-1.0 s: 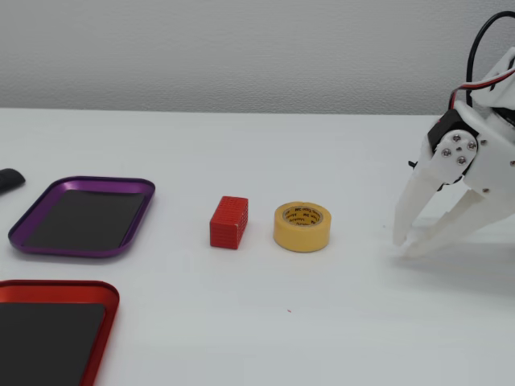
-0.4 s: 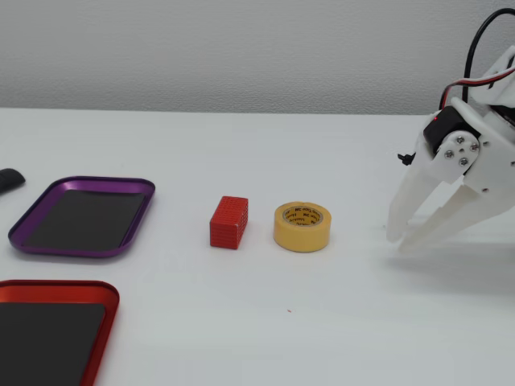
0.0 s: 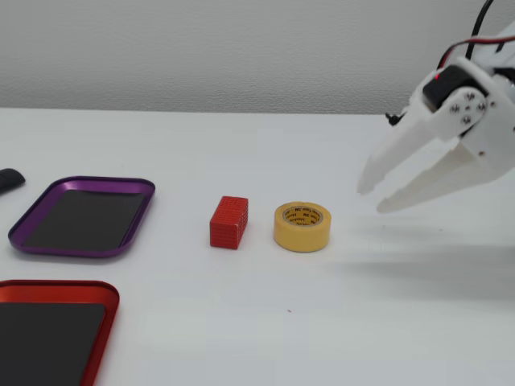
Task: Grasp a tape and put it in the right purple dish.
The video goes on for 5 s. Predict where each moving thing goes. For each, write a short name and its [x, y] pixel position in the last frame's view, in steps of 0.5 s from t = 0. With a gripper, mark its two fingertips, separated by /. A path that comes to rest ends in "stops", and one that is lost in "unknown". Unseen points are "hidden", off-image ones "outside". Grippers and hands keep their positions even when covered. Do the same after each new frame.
yellow tape roll: [303, 227] [303, 227] [303, 227] [303, 227] [306, 229] [317, 233] [287, 116] [212, 136] [156, 173] [108, 204] [89, 216]
white robot gripper: [361, 191]/[380, 209] [361, 213]/[389, 218] [304, 177]/[346, 190] [313, 210]/[355, 221] [312, 228]/[354, 238] [326, 236]/[353, 244] [300, 119]/[318, 138] [227, 141]/[242, 159] [179, 159]/[200, 175] [141, 165]/[169, 179] [148, 148]/[188, 159]

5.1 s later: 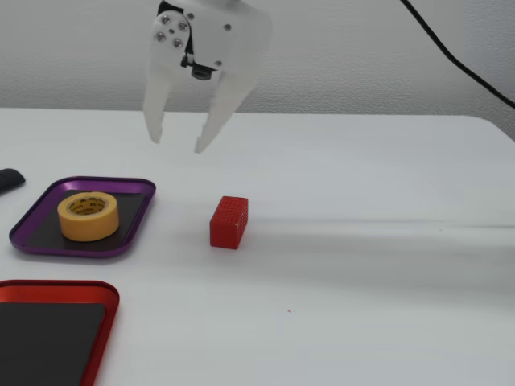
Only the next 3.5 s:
white robot gripper: [155, 142]/[198, 151] [260, 90]/[305, 100] [328, 128]/[369, 142] [367, 211]/[400, 225] [394, 238]/[406, 248] [398, 240]/[407, 250] stops

